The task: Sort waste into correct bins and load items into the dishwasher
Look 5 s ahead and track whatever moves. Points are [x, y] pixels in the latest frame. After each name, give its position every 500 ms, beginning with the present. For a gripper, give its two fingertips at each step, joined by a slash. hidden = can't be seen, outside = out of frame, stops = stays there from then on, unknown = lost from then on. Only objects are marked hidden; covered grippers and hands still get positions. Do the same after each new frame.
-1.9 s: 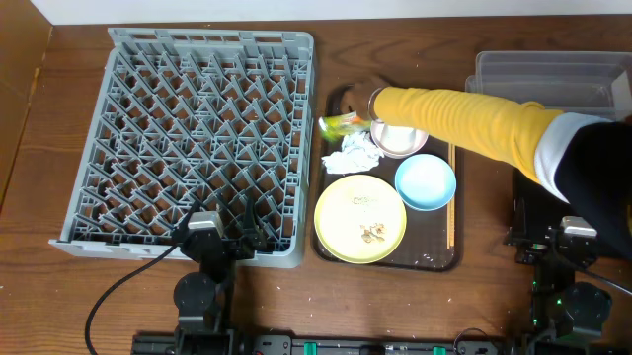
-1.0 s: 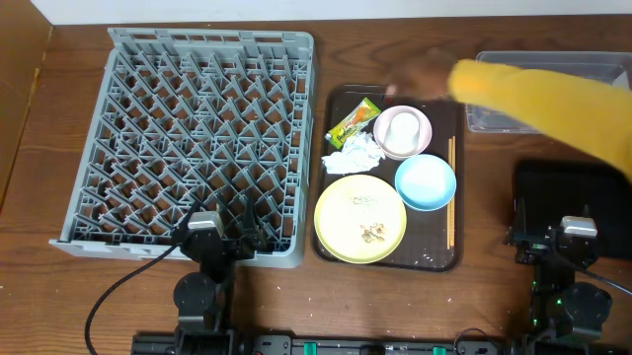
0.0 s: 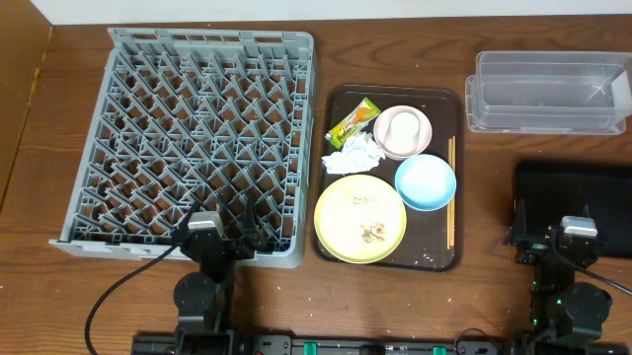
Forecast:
left gripper: [195, 204]/[249, 198] [190, 198]/[246, 195] [185, 193]/[244, 192] [180, 188]/[241, 189] [171, 185]/[235, 185] [185, 158]/[247, 158] [195, 154]/[257, 162] [207, 155]/[268, 169] [196, 147]/[261, 159] [168, 152]/[232, 151] [128, 164]/[188, 143]
right gripper: [520, 199]/[587, 205] [520, 199]/[587, 205] [520, 199]/[587, 205] [520, 199]/[587, 205] [520, 199]/[587, 205] [520, 199]/[587, 205] [520, 199]/[587, 205] [520, 199]/[587, 205] [520, 199]/[587, 205] [517, 197]/[584, 199] [513, 193]/[580, 188]

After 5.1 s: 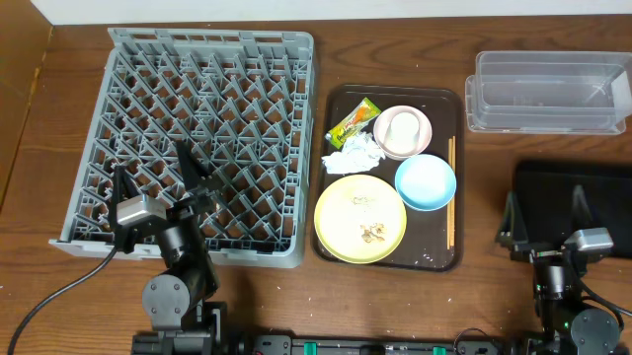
left gripper: [120, 167]/[180, 142] [103, 182]/[157, 148] [118, 195]/[172, 161] [126, 202]/[179, 169] [134, 212]/[192, 181] [141, 222]/[205, 192] [144, 226]/[210, 197] stops
right gripper: [512, 192]/[579, 186] [554, 217]/[624, 197] [511, 101]/[579, 69] [397, 84]/[438, 28] [364, 97]/[401, 56] [330, 111]/[363, 85] [328, 128]/[359, 111] [340, 147]/[371, 135] [344, 156]/[368, 146] [348, 165]/[366, 157] [355, 154]/[366, 149]

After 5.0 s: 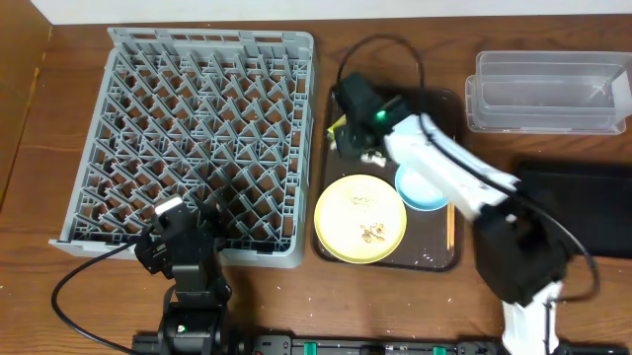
crumpled white napkin: [363, 148] [468, 83] [559, 108] hidden hidden hidden hidden [533, 102] stops
small white cup: hidden [403, 130] [403, 130] [403, 130] [403, 130] hidden hidden hidden hidden [416, 124] hidden
pink bowl: hidden [402, 132] [402, 132] [402, 132] [402, 132] [402, 132] [402, 132] [402, 132] [403, 132] [417, 129] [433, 126]
right gripper: [355, 151]/[366, 147] [465, 83]/[473, 77] [526, 94]/[533, 88] [468, 84]/[470, 70] [410, 74]/[408, 53] [379, 89]/[384, 68] [363, 116]/[380, 99] [349, 134]/[375, 123] [342, 133]/[370, 126] [349, 144]/[375, 133] [354, 133]/[378, 125]

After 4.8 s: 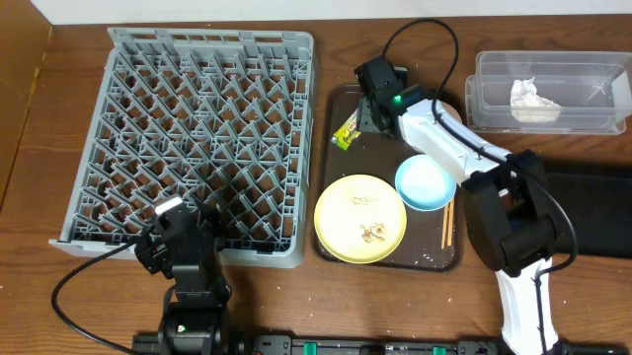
yellow-green snack wrapper: [357, 122] [357, 122] [363, 128] [387, 107] [517, 79] [548, 92] hidden [549, 96] stops
right gripper: [362, 128]/[386, 120] [344, 138]/[368, 131] [354, 139]/[370, 134] [381, 112]/[391, 108] [510, 80]/[518, 75] [534, 57]/[565, 95] [454, 86]/[469, 82] [394, 124]/[413, 107] [391, 128]/[422, 123] [405, 123]/[440, 122] [413, 125]/[449, 126]

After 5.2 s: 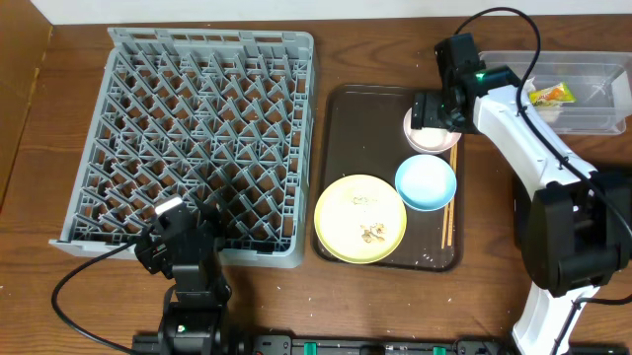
small white cup: [433, 123] [433, 123] [433, 123] [431, 123] [356, 118] [282, 113] [253, 121] [254, 137] [255, 154] stops
right gripper: [416, 125]/[451, 127] [411, 129]/[445, 131] [408, 134]/[441, 134] [415, 128]/[444, 128] [347, 129]/[371, 114] [279, 129]/[298, 99] [250, 129]/[266, 94] [247, 129]/[263, 95] [244, 128]/[259, 95] [348, 71]/[355, 49] [403, 91]/[439, 97]

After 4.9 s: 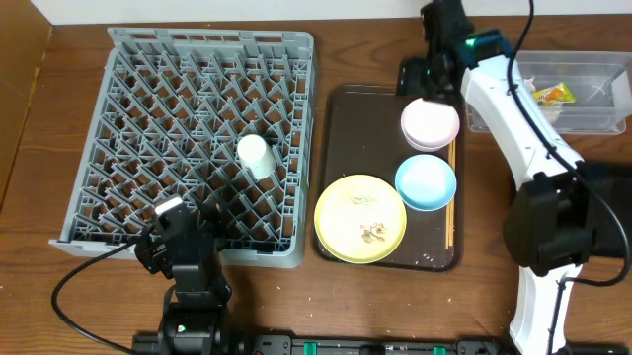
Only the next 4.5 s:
left gripper: [144, 226]/[210, 197] [144, 226]/[210, 197] [144, 216]/[206, 187] [144, 206]/[201, 177] [185, 159]/[242, 152] [280, 98]/[307, 136] [336, 80]/[353, 122] [367, 89]/[386, 108] [381, 112]/[399, 126] [378, 110]/[397, 121]
right gripper: [403, 91]/[438, 97] [404, 92]/[440, 99] [468, 71]/[504, 85] [532, 50]/[568, 72] stops

